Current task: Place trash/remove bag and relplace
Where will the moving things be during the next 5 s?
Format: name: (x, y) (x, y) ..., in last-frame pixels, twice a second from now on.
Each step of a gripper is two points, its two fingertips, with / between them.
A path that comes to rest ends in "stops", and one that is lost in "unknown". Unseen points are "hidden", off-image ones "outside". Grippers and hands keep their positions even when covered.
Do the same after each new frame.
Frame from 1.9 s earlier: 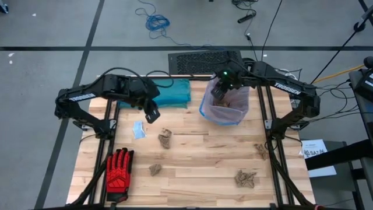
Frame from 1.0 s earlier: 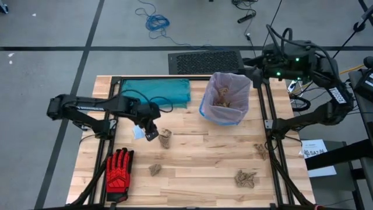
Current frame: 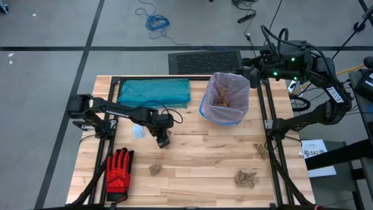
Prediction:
crumpled brown paper: (165, 139) (167, 138) (174, 131) (194, 96) (207, 84) (217, 80) (224, 78) (223, 90) (223, 95) stops
robot's left gripper: (163, 135)/(165, 140) (166, 138)/(169, 142) (174, 136)/(174, 136) (198, 99)/(198, 99) (215, 76)/(215, 76) (225, 78)/(227, 81) (224, 78)/(226, 83) (216, 80)/(218, 86) (189, 71)/(189, 71) (182, 69)/(182, 69) (172, 72)/(172, 72)
robot's right gripper: (236, 69)/(241, 64) (235, 71)/(240, 65) (235, 70)/(240, 65) (234, 67)/(239, 61) (234, 65)/(239, 58) (232, 65)/(237, 59) (232, 65)/(237, 59) (231, 73)/(234, 65) (240, 106)/(240, 104) (247, 133)/(247, 133) (257, 149)/(258, 148)

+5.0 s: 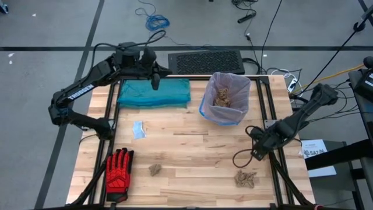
crumpled brown paper: hidden hidden hidden hidden (213, 143) (219, 108) (222, 100) stops
crumpled brown paper: (245, 179) (245, 179) (245, 179) (245, 179) (236, 183) stops
light blue wrapper: (139, 130) (139, 130) (139, 130) (139, 130) (139, 130) (139, 130) (139, 130) (139, 130) (139, 130) (143, 129) (158, 127)
robot's left gripper: (172, 72)/(172, 72) (171, 73)/(171, 73) (171, 73)/(171, 73) (168, 72)/(168, 72) (158, 71)/(158, 71) (155, 80)/(155, 80) (146, 101)/(146, 101) (140, 113)/(140, 113) (130, 125)/(130, 125) (134, 129)/(134, 129) (154, 127)/(154, 127)
robot's right gripper: (257, 149)/(258, 148) (254, 154)/(260, 149) (256, 152)/(262, 147) (249, 155)/(249, 155) (214, 157)/(214, 157) (221, 89)/(221, 89) (230, 80)/(230, 80) (230, 82)/(230, 82) (227, 82)/(230, 81) (227, 80)/(229, 79) (220, 71)/(221, 70)

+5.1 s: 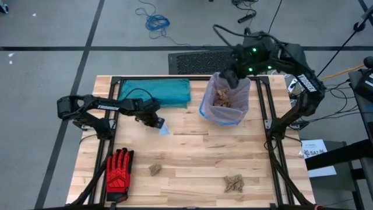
crumpled brown paper: (223, 95) hidden hidden hidden (219, 90) (219, 90) (219, 90) (218, 89) (218, 89) hidden (220, 93)
crumpled brown paper: (222, 100) (222, 100) (221, 99) (220, 96) (219, 94) (219, 93) (219, 93) (217, 94) (218, 95) (220, 97) (220, 97)
light blue wrapper: (163, 127) (167, 126) (167, 126) (167, 126) (167, 126) (167, 126) (167, 127) (160, 129) (162, 120) (170, 96) (199, 89)
blue bin with plastic liner: (225, 99) (225, 99) (224, 98) (223, 96) (223, 95) stops
robot's left gripper: (158, 126)/(158, 126) (155, 126)/(155, 126) (151, 124)/(151, 124) (146, 117)/(146, 117) (142, 116)/(142, 116) (142, 117)/(142, 117) (141, 117)/(141, 117) (141, 117)/(141, 117) (142, 115)/(142, 115) (144, 108)/(144, 108) (145, 105)/(145, 105)
robot's right gripper: (218, 77)/(219, 76) (198, 106)/(198, 105) (168, 122)/(170, 120) (161, 127)/(166, 123) (163, 129)/(168, 125) (165, 124)/(170, 120) (165, 128)/(171, 125) (162, 130)/(162, 130) (157, 123)/(157, 123) (173, 97)/(173, 97) (218, 80)/(218, 80)

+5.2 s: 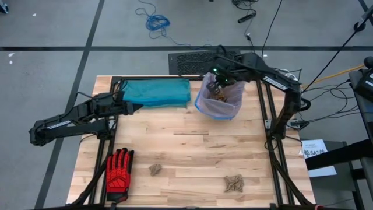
crumpled brown paper: (220, 93) hidden hidden hidden hidden (205, 124) (202, 123) stops
crumpled brown paper: (220, 97) (219, 101) (217, 105) (215, 110) (208, 122) (203, 127) (199, 125) stops
light blue wrapper: (211, 86) hidden hidden hidden hidden hidden hidden hidden (198, 117) stops
blue bin with plastic liner: (220, 93) (218, 97) (217, 102) (214, 107) (209, 116) (204, 120) (199, 119) stops
robot's left gripper: (145, 105)/(145, 105) (145, 105)/(145, 105) (145, 105)/(145, 105) (145, 105)/(145, 105) (145, 107)/(145, 107) (145, 107)/(145, 107) (145, 107)/(145, 107) (145, 107)/(145, 107) (145, 107)/(145, 107) (145, 109)/(145, 109) (146, 117)/(146, 117)
robot's right gripper: (219, 80)/(219, 80) (216, 81)/(216, 81) (211, 91)/(211, 91) (204, 119)/(204, 119) (205, 118)/(205, 118) (202, 121)/(202, 121) (198, 121)/(198, 121) (198, 121)/(198, 120) (198, 115)/(200, 111) (220, 132)/(221, 132) (225, 179)/(225, 179)

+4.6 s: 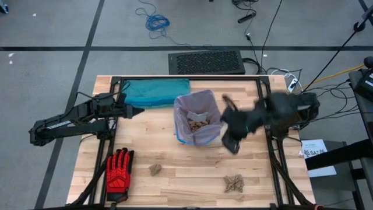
crumpled brown paper: (234, 184) (234, 184) (234, 184) (235, 184) (238, 181) (223, 168) hidden (199, 117) (199, 120) (195, 118) (194, 117)
robot's left gripper: (146, 110)/(146, 110) (146, 119)/(146, 119) (146, 121)/(146, 121) (145, 121)/(145, 121) (145, 122)/(145, 122) (145, 122)/(145, 122) (146, 120)/(146, 120) (146, 115)/(146, 115) stops
robot's right gripper: (222, 140)/(222, 140) (228, 188)/(228, 187) (228, 196)/(233, 189) (224, 190)/(228, 182) (228, 185)/(228, 184) (221, 176)/(221, 176) (196, 126)/(196, 126) (198, 111)/(198, 111) (192, 120)/(192, 120) (188, 122)/(188, 122) (192, 127)/(192, 127)

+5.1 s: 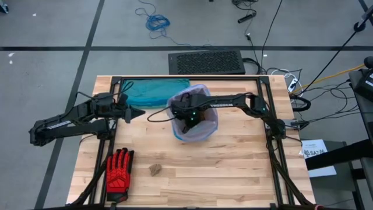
crumpled brown paper: (155, 170) (155, 170) (155, 170) (155, 170) (155, 170) (155, 170) (155, 170) (154, 170) (152, 165) (159, 134) (172, 100)
robot's left gripper: (146, 113)/(146, 113) (146, 112)/(146, 112) (147, 117)/(147, 117) (146, 127)/(145, 130) (146, 145)/(144, 148) (151, 157)/(151, 160) (156, 165)/(158, 169) (156, 169)/(159, 172) (157, 170)/(157, 170) (162, 126)/(162, 126) (181, 100)/(181, 100)
robot's right gripper: (192, 126)/(192, 126) (188, 119)/(189, 118) (184, 112)/(185, 111) (186, 115)/(189, 107) (196, 104)/(200, 97) (201, 102)/(203, 93) (202, 102)/(203, 92) (202, 102)/(203, 92) (202, 102)/(203, 92) (202, 101)/(202, 90) (199, 89)/(203, 80)

